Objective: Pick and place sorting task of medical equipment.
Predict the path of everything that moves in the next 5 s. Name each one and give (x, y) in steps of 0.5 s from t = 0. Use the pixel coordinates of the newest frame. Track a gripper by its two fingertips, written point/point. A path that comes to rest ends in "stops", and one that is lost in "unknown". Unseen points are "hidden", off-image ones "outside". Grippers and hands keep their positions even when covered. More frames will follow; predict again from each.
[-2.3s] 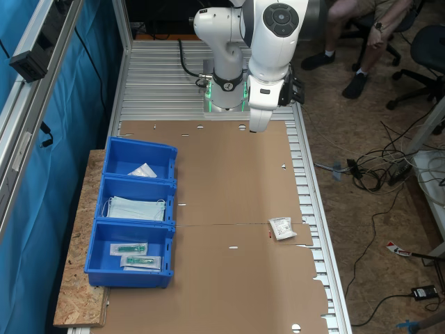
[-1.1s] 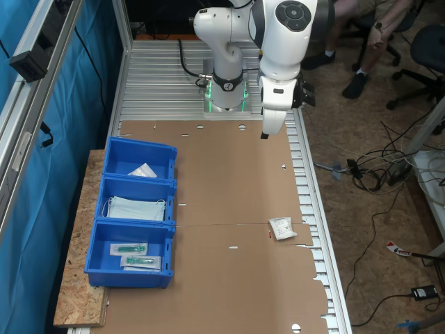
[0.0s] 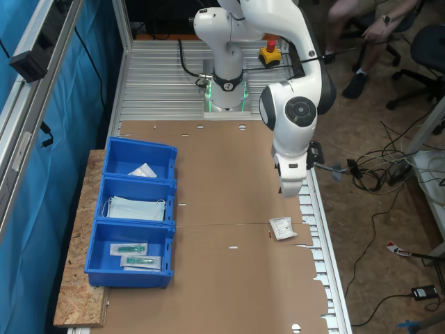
gripper: (282, 191)/(278, 168) (278, 215)/(274, 192) (286, 224)/(280, 201) (290, 229)/(283, 206) (291, 231)/(284, 208) (291, 235)/(284, 212) (291, 238)/(284, 215) (282, 241)/(277, 218) stops

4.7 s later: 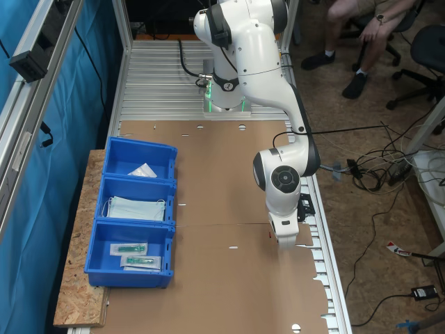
small white printed packet: hidden (282, 228) (282, 228) (282, 229) (281, 226) (265, 209) (225, 173) (186, 138) (152, 134) (139, 139) (141, 148)
gripper: (280, 242)/(275, 219) (281, 241)/(276, 218) (283, 241)/(278, 218) (283, 236)/(279, 222) (281, 230)/(281, 228) (274, 216)/(273, 213) (250, 181)/(250, 178) (191, 140)/(192, 137) (147, 130)/(149, 127) (141, 139)/(143, 137) (142, 149)/(144, 146)

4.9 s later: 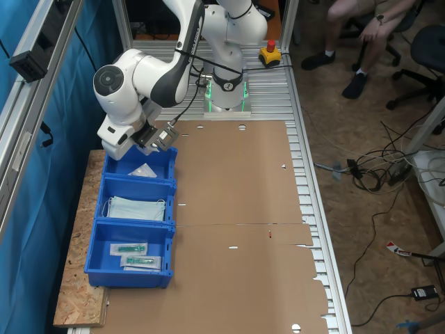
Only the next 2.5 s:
small white printed packet: (141, 148) (141, 149) (141, 150) (142, 151) (153, 169) (157, 174)
gripper: (143, 148)/(145, 145) (141, 151)/(143, 149) (140, 152)/(142, 150) (139, 153)/(142, 150) (135, 157)/(145, 147) (135, 160)/(152, 141)

